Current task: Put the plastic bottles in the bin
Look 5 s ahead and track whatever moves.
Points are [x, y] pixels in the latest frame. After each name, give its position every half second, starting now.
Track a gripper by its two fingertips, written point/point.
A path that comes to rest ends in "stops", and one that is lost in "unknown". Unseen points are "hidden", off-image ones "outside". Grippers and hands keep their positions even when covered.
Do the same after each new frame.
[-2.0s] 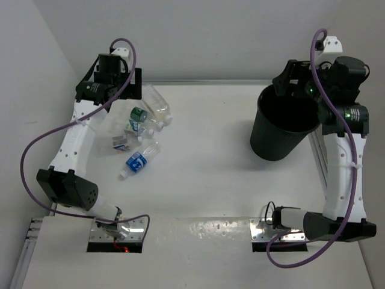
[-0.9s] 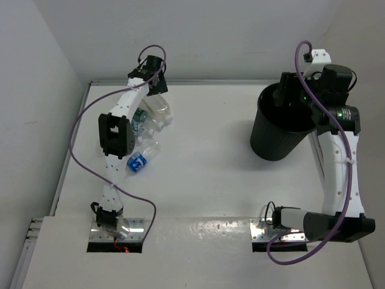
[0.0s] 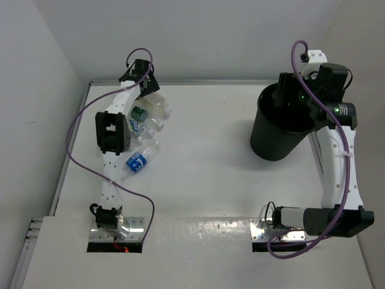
large clear bottle with yellow label: [153, 104] [153, 104] [154, 111] [159, 117] [158, 115] [158, 113] [158, 113] [159, 113] [155, 102] [166, 91] [173, 104]
bottle with dark green label: [141, 114] [141, 114] [137, 120] [135, 123] stops
clear bottle with white, green and blue label: [134, 127] [134, 127] [130, 133] hidden [128, 136] stops
robot's left gripper: [137, 99]/[154, 91] [136, 99]/[152, 92] [133, 100]/[152, 100] [152, 98]/[168, 107] [146, 86]/[166, 89] [138, 100]/[156, 93] [145, 102]/[162, 95] [147, 110]/[162, 105] [146, 90]/[159, 82] [169, 90]/[172, 75] [183, 113]/[185, 96]
robot's right gripper: [274, 95]/[300, 93] [274, 95]/[299, 93] [273, 97]/[298, 95] [273, 100]/[298, 98] [272, 104]/[297, 102] [272, 104]/[297, 102] [272, 104]/[297, 101] [271, 105]/[295, 102] [267, 84]/[293, 78] [209, 133]/[219, 109] [186, 129]/[193, 107]

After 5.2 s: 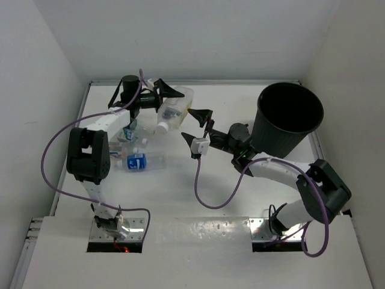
large clear bottle with yellow label: [175, 109] [178, 111] [187, 110] [206, 102] [291, 61] [297, 102] [286, 102] [285, 113] [289, 126] [289, 126] hidden
bottle with blue label: [142, 161] [142, 162] [142, 162] [142, 163] [142, 162] [142, 162] [142, 162] [142, 162] [142, 162] [142, 161] [164, 131]
robot's left gripper: [183, 113]/[185, 96] [187, 118]/[189, 102] [186, 119]/[190, 101] [137, 83]/[140, 67] [131, 80]/[144, 73] [133, 87]/[149, 81] [131, 100]/[149, 105] [150, 133]/[156, 152] [155, 142]/[160, 160] [155, 149]/[159, 162] [174, 110]/[180, 118]
robot's right gripper: [181, 132]/[187, 110] [172, 129]/[175, 109] [172, 128]/[173, 110] [189, 115]/[200, 94] [284, 54]/[312, 49] [294, 93]/[314, 99] [279, 89]/[300, 90] [276, 82]/[302, 81] [270, 78]/[297, 75] [265, 85]/[291, 80] [254, 88]/[279, 80]

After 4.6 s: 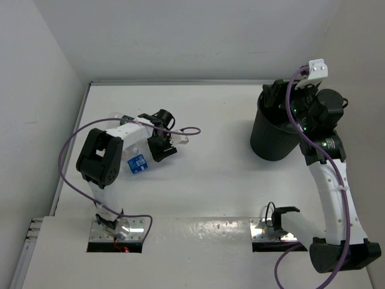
bottle with blue label: [143, 161] [169, 124] [193, 100] [205, 97] [221, 93] [293, 79] [300, 105] [289, 113] stops
bottle with dark green label: [132, 124] [132, 124] [132, 124] [132, 124] [132, 124] [132, 124] [132, 124] [132, 124] [133, 123] [136, 120] [152, 89]
robot's left gripper: [156, 150]/[159, 161] [176, 92]/[183, 99] [196, 77]/[198, 80] [204, 80]/[205, 84] [193, 61]/[199, 67] [160, 59]/[174, 61] [133, 81]/[150, 92] [123, 104]/[129, 120] [132, 107]/[133, 123] [137, 116]/[135, 131] [150, 98]/[153, 109]
robot's right gripper: [264, 85]/[291, 80] [246, 90]/[270, 80] [198, 105]/[212, 90] [191, 100]/[202, 91] [216, 84]/[225, 80] [301, 67]/[318, 65] [298, 89]/[322, 89] [289, 78]/[315, 78] [285, 80]/[310, 80] [284, 77]/[310, 76] [268, 78]/[291, 75]

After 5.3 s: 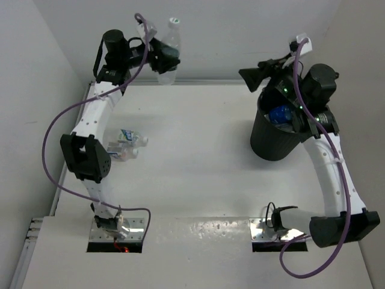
bottle with dark green label: [170, 52] [210, 74] [239, 78] [277, 78] [287, 91] [279, 100] stops
clear bottle with white, green and blue label: [127, 137] [127, 137] [127, 137] [127, 137] [127, 137] [127, 137] [127, 136] [127, 135] [163, 110] [200, 85] [211, 89]
robot's left gripper: [174, 51]/[181, 61] [219, 74]/[220, 84] [232, 86]/[230, 97] [188, 56]/[197, 69] [159, 62]/[172, 71] [132, 91]/[142, 107] [126, 128]/[128, 145] [127, 130]/[128, 146] [142, 95]/[147, 106] [206, 81]/[207, 91] [215, 85]/[216, 94]
robot's right gripper: [241, 70]/[258, 63] [209, 63]/[224, 52] [213, 60]/[219, 57] [274, 48]/[284, 46] [286, 73]/[296, 74] [277, 70]/[302, 72] [273, 70]/[298, 69] [265, 78]/[289, 75] [251, 79]/[271, 74] [214, 66]/[225, 60] [209, 65]/[214, 62]

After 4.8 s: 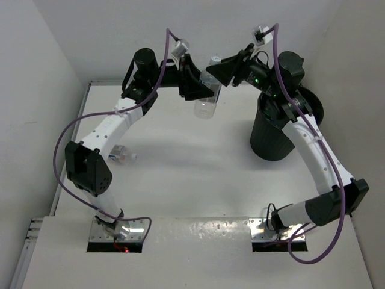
clear bottle with white, green and blue label: [209, 88] [215, 90] [287, 90] [308, 108] stops
clear bottle with blue and orange label: [114, 152] [114, 152] [114, 152] [114, 152] [114, 152] [114, 152] [114, 152] [114, 152] [139, 95] [182, 78] [202, 82]
robot's left gripper: [214, 84]/[215, 93] [219, 85]/[220, 100] [155, 64]/[165, 73] [132, 79]/[147, 90] [118, 107]/[128, 123] [110, 129]/[113, 148] [110, 139]/[108, 159] [114, 142]/[110, 160] [129, 92]/[133, 106] [194, 81]/[197, 91] [209, 85]/[209, 96]
robot's right gripper: [207, 67]/[213, 63] [216, 66]/[220, 63] [306, 62]/[313, 63] [313, 92]/[320, 93] [301, 87]/[322, 91] [299, 52]/[324, 51] [286, 62]/[308, 62] [280, 66]/[301, 65] [261, 70]/[278, 67] [220, 71]/[232, 64] [207, 73]/[219, 62]

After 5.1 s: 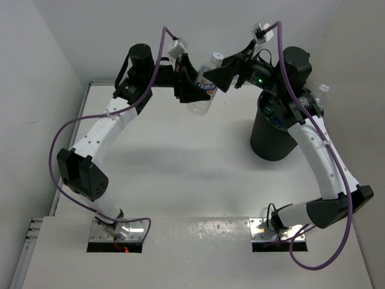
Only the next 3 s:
clear bottle with blue and orange label: [205, 84] [208, 85] [233, 83] [274, 85] [280, 98] [272, 105] [272, 105]
robot's left gripper: [210, 86]/[210, 97] [213, 88]/[213, 99] [207, 84]/[210, 98] [194, 81]/[198, 94] [193, 82]/[198, 96] [173, 77]/[184, 84] [131, 77]/[152, 82]
robot's right gripper: [205, 72]/[217, 62] [204, 70]/[214, 61] [224, 66]/[235, 59] [286, 62]/[302, 60] [276, 84]/[291, 82] [267, 69]/[293, 64] [274, 64]/[303, 58]

